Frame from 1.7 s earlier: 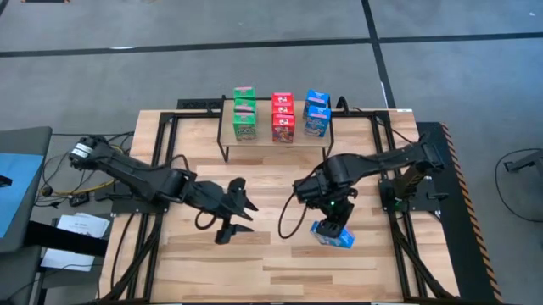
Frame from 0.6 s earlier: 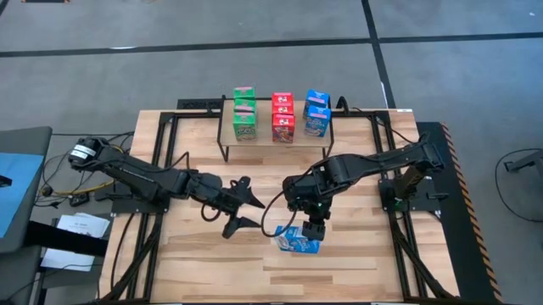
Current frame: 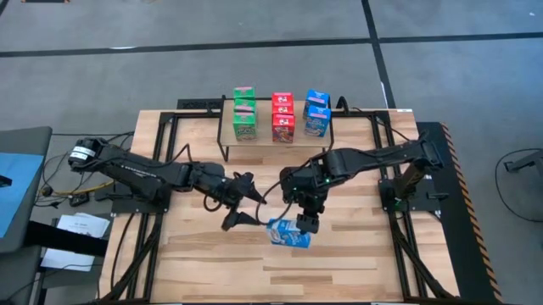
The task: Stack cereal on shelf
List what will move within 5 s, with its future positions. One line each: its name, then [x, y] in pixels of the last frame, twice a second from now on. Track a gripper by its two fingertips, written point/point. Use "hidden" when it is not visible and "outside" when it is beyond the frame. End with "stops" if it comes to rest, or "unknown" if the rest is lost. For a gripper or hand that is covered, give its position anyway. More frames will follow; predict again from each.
blue cereal box: [288, 233] [282, 227] [279, 223] [279, 224] [279, 225] [280, 226] [279, 227] [281, 219] [284, 205] [286, 196] [286, 192]
robot's left gripper: [267, 204]/[261, 224] [267, 201]/[261, 220] [270, 211]/[264, 228] [273, 217]/[266, 233] [273, 218]/[267, 231] [272, 220]/[268, 229] [271, 221]/[267, 229] [271, 218]/[267, 227] [273, 198]/[271, 208] [278, 191]/[275, 203] [279, 186]/[276, 198]
robot's right gripper: [302, 234]/[304, 225] [291, 222]/[294, 214] [291, 223]/[293, 215] [293, 224]/[295, 216] [293, 224]/[295, 216] [294, 225]/[296, 217] [294, 227]/[296, 216] [292, 223]/[293, 212] [300, 203]/[298, 185] [303, 199]/[302, 181] [300, 198]/[300, 181]

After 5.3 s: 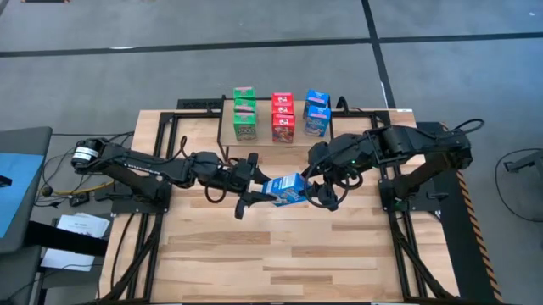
blue cereal box: [286, 190] [286, 188] [286, 190] [286, 189] [285, 190] [286, 192] [294, 178] [307, 153] [316, 133] [314, 121] [310, 122]
robot's left gripper: [279, 185]/[277, 197] [279, 185]/[277, 196] [279, 186]/[277, 198] [279, 184]/[277, 196] [279, 185]/[277, 198] [278, 193]/[273, 207] [267, 175]/[263, 193] [251, 159]/[251, 177] stops
robot's right gripper: [299, 194]/[300, 177] [295, 195]/[297, 182] [295, 195]/[296, 184] [295, 195]/[296, 184] [295, 195]/[296, 184] [295, 197]/[296, 186] [300, 184]/[302, 174] [312, 154]/[315, 145] [322, 140]/[325, 131] [318, 127]/[321, 117] [317, 126]/[319, 117]

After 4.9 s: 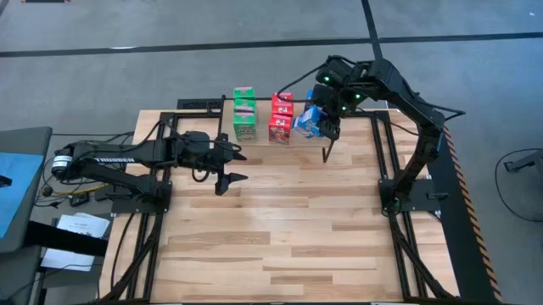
blue cereal box: [310, 122] [311, 123] [313, 125] [313, 127] [311, 130] [312, 129] [311, 135] [327, 141] [315, 130] stops
robot's right gripper: [317, 126]/[319, 117] [317, 125]/[320, 115] [321, 132]/[324, 123] [321, 131]/[323, 122] [319, 135]/[321, 126] [319, 134]/[321, 125] [317, 141]/[320, 131] [334, 147]/[336, 138] [323, 140]/[324, 130] stops

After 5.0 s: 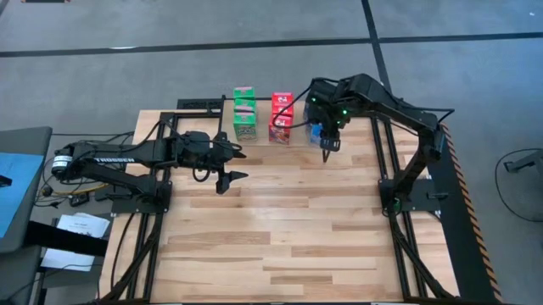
robot's right gripper: [323, 138]/[325, 126] [320, 140]/[322, 127] [321, 139]/[323, 126] [322, 136]/[324, 124] [319, 134]/[321, 121] [319, 133]/[321, 120] [319, 134]/[320, 120] [319, 132]/[321, 118] [318, 130]/[321, 116] [316, 129]/[319, 115] [317, 140]/[321, 125]

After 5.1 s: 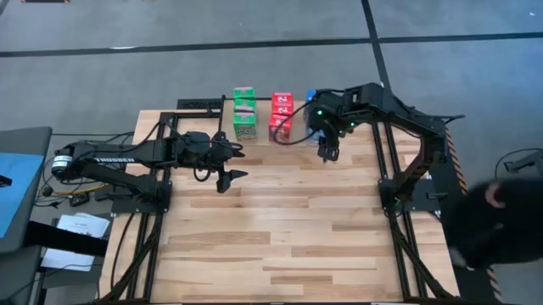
robot's left gripper: [245, 156]/[248, 173] [245, 156]/[248, 173] [245, 156]/[248, 173] [245, 156]/[248, 173] [245, 156]/[248, 173] [241, 154]/[243, 172] [235, 157]/[237, 175] stops
robot's right gripper: [319, 143]/[322, 128] [324, 152]/[328, 139] [323, 144]/[328, 131] [322, 149]/[326, 137] [317, 161]/[320, 148] [287, 165]/[291, 152] [280, 160]/[285, 147] [278, 153]/[284, 140] [279, 146]/[285, 133] [280, 143]/[287, 131] [280, 148]/[286, 135]

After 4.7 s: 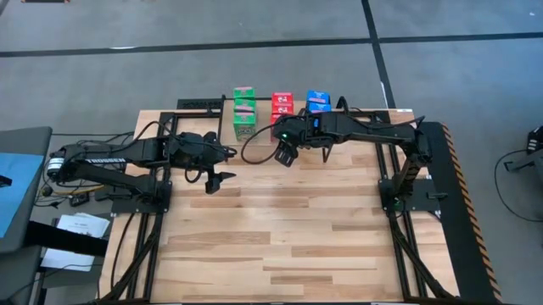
robot's left gripper: [234, 157]/[236, 174] [232, 158]/[234, 175] [214, 166]/[214, 183] [204, 172]/[200, 190] [207, 176]/[203, 194] [208, 176]/[204, 194] [213, 179]/[211, 197] stops
robot's right gripper: [281, 143]/[288, 131] [278, 150]/[284, 137] [285, 148]/[290, 132] [304, 141]/[310, 126] [316, 161]/[320, 147] [323, 172]/[326, 159] [328, 176]/[330, 164] [332, 178]/[334, 167] [332, 180]/[334, 169] [334, 173]/[337, 162] [334, 174]/[337, 163]

